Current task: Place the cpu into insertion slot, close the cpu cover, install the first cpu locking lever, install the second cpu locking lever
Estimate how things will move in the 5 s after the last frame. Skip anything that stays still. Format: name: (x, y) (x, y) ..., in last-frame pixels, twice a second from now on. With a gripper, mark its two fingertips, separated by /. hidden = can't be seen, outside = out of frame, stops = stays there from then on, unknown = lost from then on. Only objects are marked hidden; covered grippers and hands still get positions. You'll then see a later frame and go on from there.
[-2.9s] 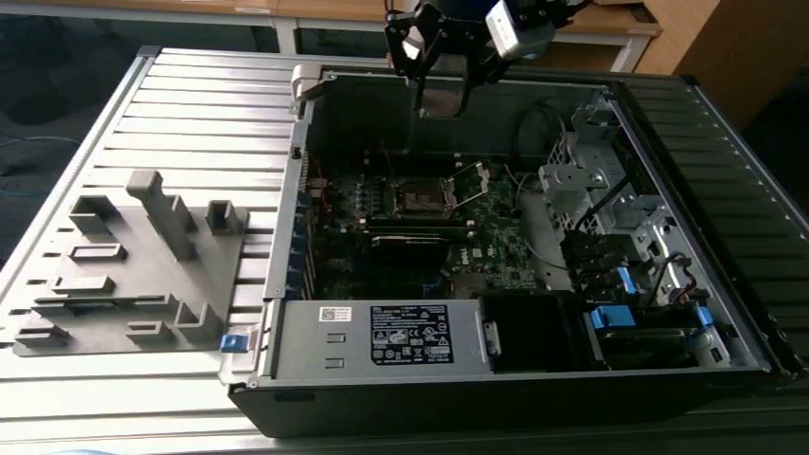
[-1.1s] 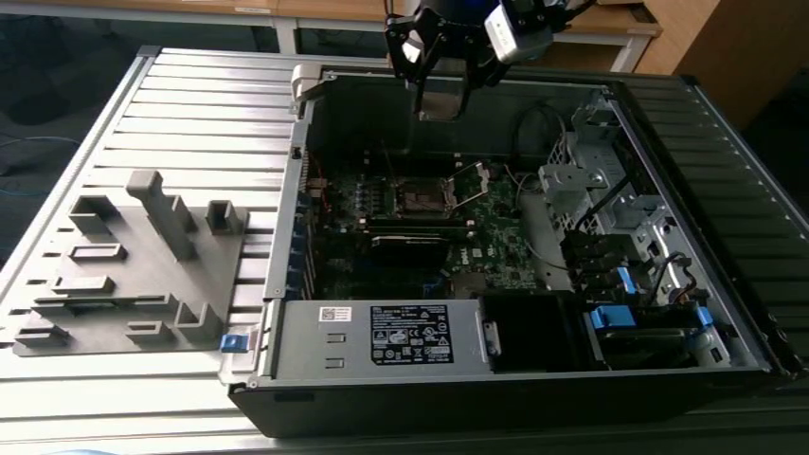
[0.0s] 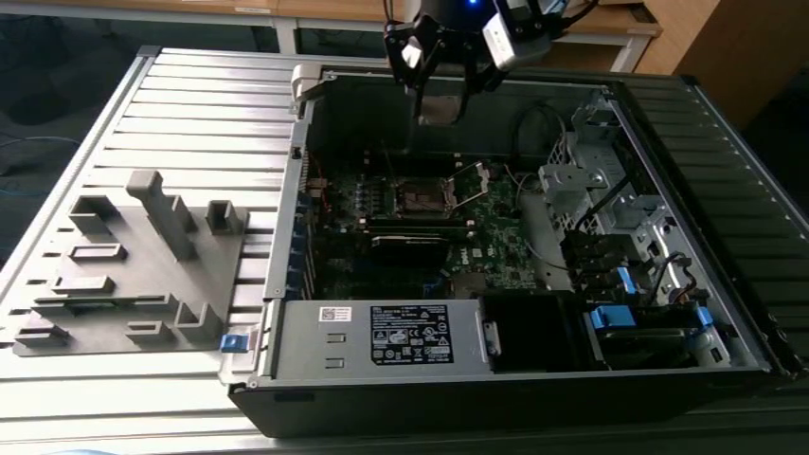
square silver cpu: (440, 110) (439, 111) (439, 112) (439, 114) (439, 115) (438, 116) (438, 119) (437, 122) (437, 125) stops
gripper: (457, 120)/(420, 118) (456, 121)/(420, 120) (456, 122)/(420, 120) (456, 123)/(420, 121) (456, 125)/(420, 123) (456, 125)/(420, 123) (455, 128)/(419, 126) (454, 133)/(419, 132) stops

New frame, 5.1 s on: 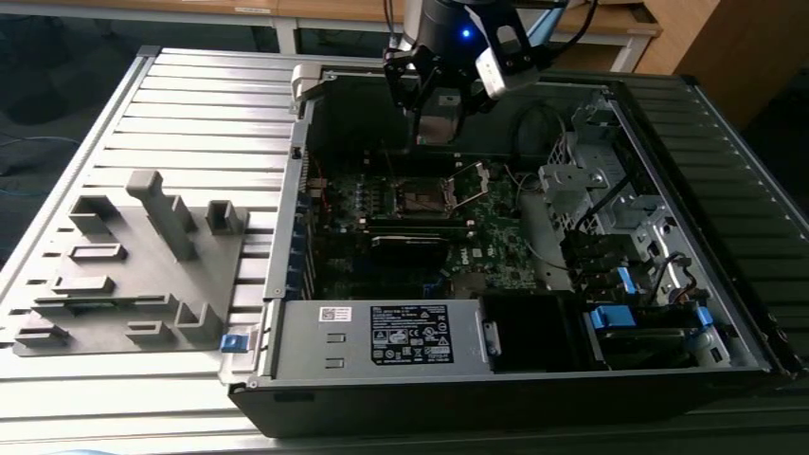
square silver cpu: (436, 130) (436, 131) (435, 133) (435, 134) (434, 142) (433, 147) (432, 153) (431, 157) stops
gripper: (454, 138)/(419, 137) (453, 138)/(419, 137) (453, 139)/(419, 137) (453, 142)/(418, 141) (452, 148)/(418, 146) (451, 153)/(417, 151) (450, 158)/(416, 156) (449, 162)/(416, 161) stops

